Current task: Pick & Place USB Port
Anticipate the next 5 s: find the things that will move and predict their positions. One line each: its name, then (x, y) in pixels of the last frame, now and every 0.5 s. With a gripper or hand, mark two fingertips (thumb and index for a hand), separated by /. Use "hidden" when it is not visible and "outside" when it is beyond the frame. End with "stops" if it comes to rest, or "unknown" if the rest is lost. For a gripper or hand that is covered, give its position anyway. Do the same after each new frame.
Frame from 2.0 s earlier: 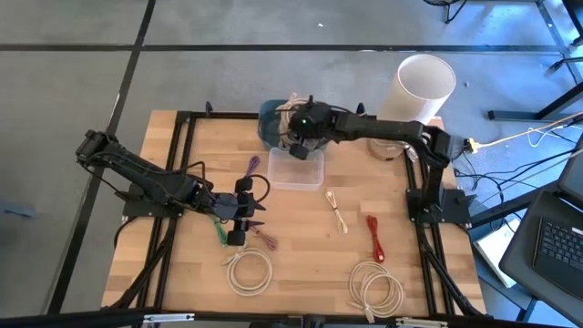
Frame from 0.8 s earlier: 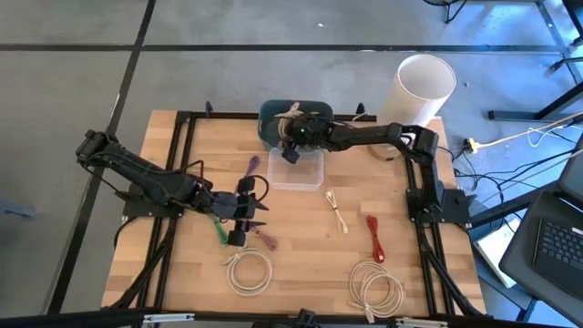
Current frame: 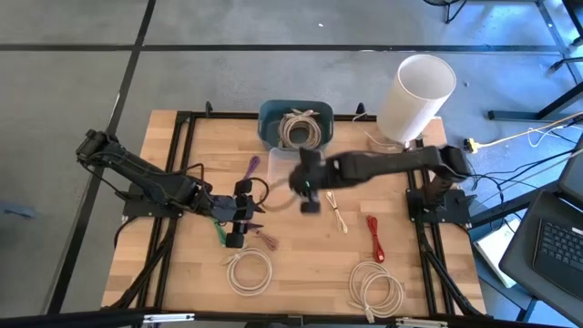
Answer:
beige coiled cable: (376, 291) (376, 291) (376, 291) (376, 291) (376, 291) (376, 291) (376, 291) (376, 289) (376, 286) (370, 297) (338, 260)
robot's left gripper: (265, 213)/(263, 226) (265, 212)/(264, 225) (266, 211)/(264, 223) (269, 205)/(268, 218) (267, 215)/(265, 227) (262, 226)/(260, 239) stops
robot's right gripper: (296, 188)/(296, 181) (342, 250)/(342, 243) (370, 268)/(373, 262) (382, 285)/(386, 279) (386, 287)/(390, 283) (380, 283)/(382, 281) (375, 286)/(377, 283) (377, 277)/(384, 267) (380, 273)/(386, 264) (383, 283)/(383, 282) (349, 275)/(349, 274)

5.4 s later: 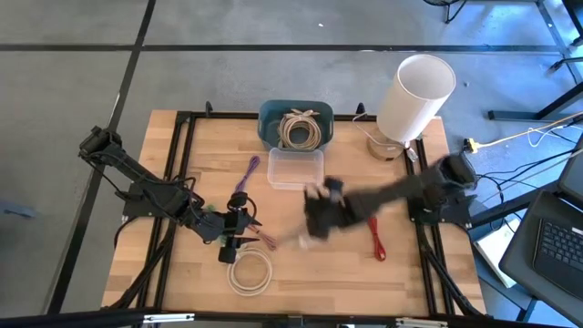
beige coiled cable: (312, 230) (300, 164) (291, 114) (293, 124) stops
human hand: outside outside (332, 323)/(338, 313) (327, 311)/(331, 296) (326, 309)/(331, 294) (326, 310)/(330, 295) (325, 310)/(330, 295) (325, 313)/(333, 293) outside outside outside
robot's left gripper: (262, 226)/(260, 239) (263, 225)/(260, 238) (275, 204)/(274, 217) (275, 189)/(275, 201) (275, 190)/(275, 203) (275, 191)/(275, 203) (275, 192)/(275, 204) (275, 192)/(275, 204) (272, 201)/(271, 213) (242, 232)/(241, 242) (236, 243)/(239, 253)
robot's right gripper: (313, 203)/(313, 202) (299, 114)/(300, 113) (303, 95)/(303, 94) (303, 108)/(304, 108) (305, 110)/(306, 110) (304, 112)/(305, 111) (304, 113)/(305, 111) (301, 109)/(306, 99) (321, 151)/(325, 143) (337, 202)/(339, 195) (345, 227)/(347, 221)

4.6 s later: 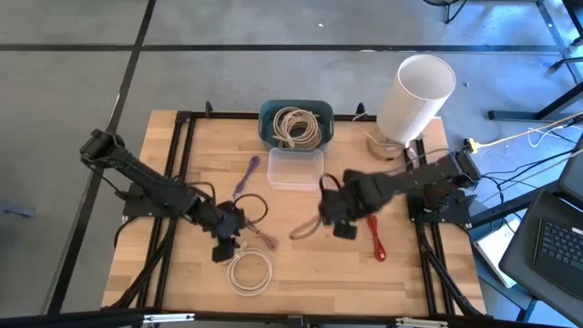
white coiled cable: (249, 271) (248, 277) (247, 283) (247, 283) (247, 283) (246, 282) (245, 285) (265, 248) (294, 159) (290, 124) (293, 124)
robot's left gripper: (240, 237)/(240, 247) (236, 244)/(239, 253) (237, 253)/(240, 262) (242, 257)/(243, 267) (241, 259)/(241, 269) (242, 261)/(242, 271) (241, 266)/(241, 267) (271, 240)/(271, 242) (284, 133)/(284, 135) (285, 104)/(285, 105) (290, 106)/(290, 108)
robot's right gripper: (341, 208)/(342, 202) (346, 229)/(348, 222) (345, 228)/(347, 221) (345, 228)/(347, 221) (345, 228)/(347, 221) (345, 228)/(347, 221) (345, 228)/(347, 221) (343, 226)/(346, 219) (342, 224)/(344, 217) (339, 209)/(341, 202) (342, 199)/(344, 192)

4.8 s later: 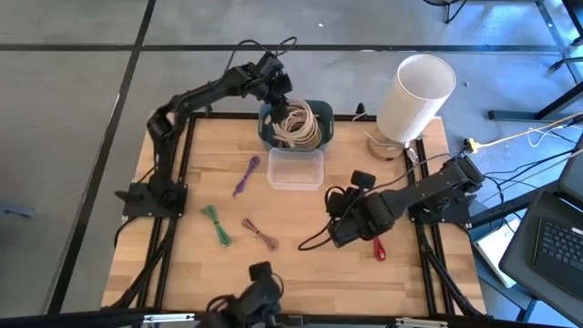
robot's left gripper: (288, 102)/(289, 103) (291, 109)/(292, 110) (291, 110)/(291, 111) (289, 104)/(293, 114) (287, 103)/(290, 114) (255, 160)/(254, 175) (225, 189)/(233, 201) (225, 173)/(237, 180) (239, 174)/(248, 183) (243, 173)/(251, 182) (242, 180)/(244, 182)
robot's right gripper: (342, 201)/(344, 195) (342, 198)/(344, 192) (342, 198)/(344, 192) (342, 199)/(345, 193) (345, 198)/(347, 192) (346, 198)/(348, 192) (346, 199)/(347, 192) (344, 202)/(347, 195) (346, 204)/(348, 197) (347, 206)/(348, 199) (350, 214)/(351, 207)

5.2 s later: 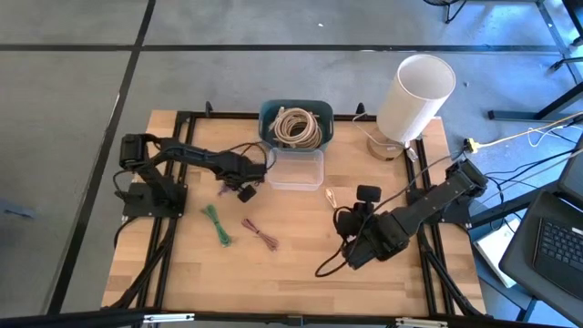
purple bundled cable: (235, 178) (262, 172) (288, 146) (295, 148) (298, 158) (298, 160) (297, 162) stops
robot's left gripper: (234, 180)/(234, 181) (252, 177)/(253, 177) (279, 152)/(279, 152) (284, 152)/(284, 152) (292, 155)/(292, 155) (295, 160)/(295, 160) (296, 163)/(296, 163) (294, 158)/(294, 164) (295, 154)/(294, 164) (282, 186)/(282, 198) (238, 239)/(244, 252)

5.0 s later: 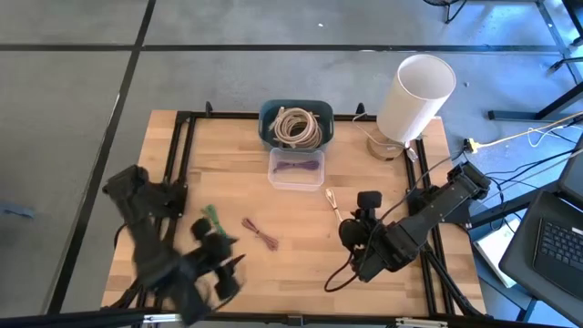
robot's left gripper: (238, 239)/(244, 252) (215, 246)/(224, 252) (207, 227)/(215, 229) (214, 224)/(220, 226) (217, 221)/(222, 223) (206, 231)/(211, 234) (207, 232)/(212, 236) (211, 230)/(209, 235) (219, 235)/(215, 240) (221, 238)/(218, 242) (221, 231)/(221, 232)
robot's right gripper: (351, 219)/(351, 212) (348, 212)/(350, 206) (349, 211)/(350, 205) (364, 211)/(365, 207) (386, 191)/(386, 190) (387, 207)/(387, 206) stops

